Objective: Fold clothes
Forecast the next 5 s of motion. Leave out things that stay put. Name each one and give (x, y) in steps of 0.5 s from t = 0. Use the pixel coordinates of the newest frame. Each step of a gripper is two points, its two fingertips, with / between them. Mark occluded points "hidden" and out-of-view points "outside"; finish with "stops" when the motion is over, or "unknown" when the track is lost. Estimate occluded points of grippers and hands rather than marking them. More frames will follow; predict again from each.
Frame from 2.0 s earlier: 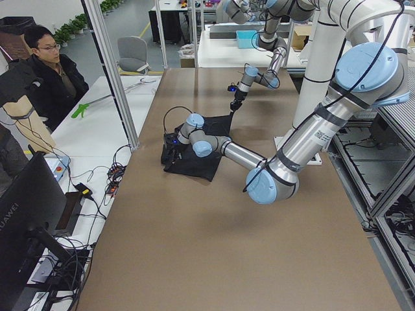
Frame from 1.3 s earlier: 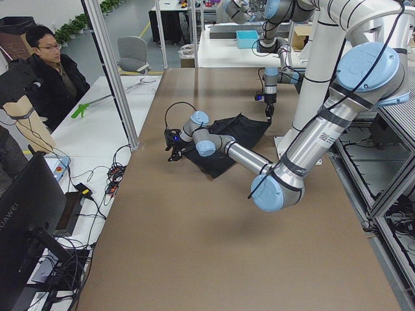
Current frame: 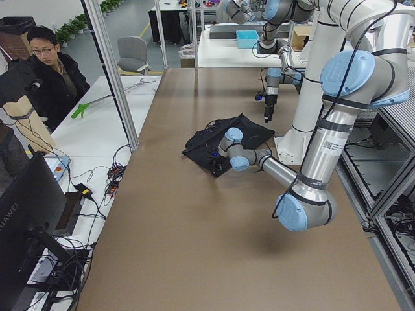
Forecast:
black garment: (226, 144) (226, 144) (226, 144) (226, 144) (225, 144) (223, 146) (215, 145) (210, 144) stops
left gripper: (213, 174)/(219, 174) (212, 175)/(218, 176) (211, 177)/(216, 178) (211, 178)/(215, 179) (208, 177)/(211, 178) (200, 175)/(202, 176) (176, 157)/(178, 158) (164, 150)/(167, 151) (166, 157)/(171, 158) (168, 164)/(175, 165) (169, 169)/(177, 169)
right gripper: (266, 123)/(270, 121) (265, 123)/(270, 121) (265, 123)/(269, 121) (264, 123)/(269, 121) (263, 124)/(267, 121) (262, 124)/(266, 122) (259, 122)/(263, 120) (256, 123)/(260, 121) (253, 126)/(256, 125) (249, 129)/(253, 129) (248, 131)/(251, 131)

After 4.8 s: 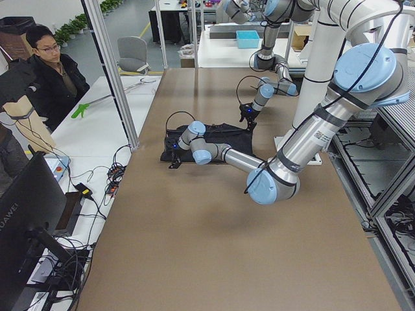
left gripper: (169, 168)/(177, 168) (169, 170)/(178, 171) (170, 172)/(178, 172) (170, 172)/(179, 173) (170, 173)/(179, 173) (171, 173)/(179, 173) (171, 174)/(179, 174) (171, 174)/(180, 174) stops
right gripper: (248, 131)/(251, 131) (248, 132)/(251, 131) (247, 132)/(251, 131) (243, 129)/(248, 127) (239, 126)/(245, 124) (233, 128)/(238, 126) (227, 130)/(232, 128) (226, 125)/(232, 123) (225, 121)/(231, 118) (223, 121)/(229, 118) (220, 127)/(225, 125)

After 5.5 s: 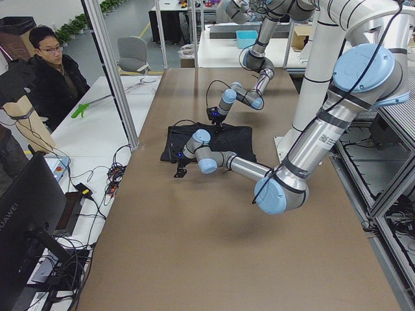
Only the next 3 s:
right gripper: (217, 133)/(220, 132) (214, 128)/(219, 126) (211, 123)/(217, 120) (206, 125)/(211, 123) (200, 124)/(205, 122) (196, 119)/(201, 116) (191, 113)/(196, 110)

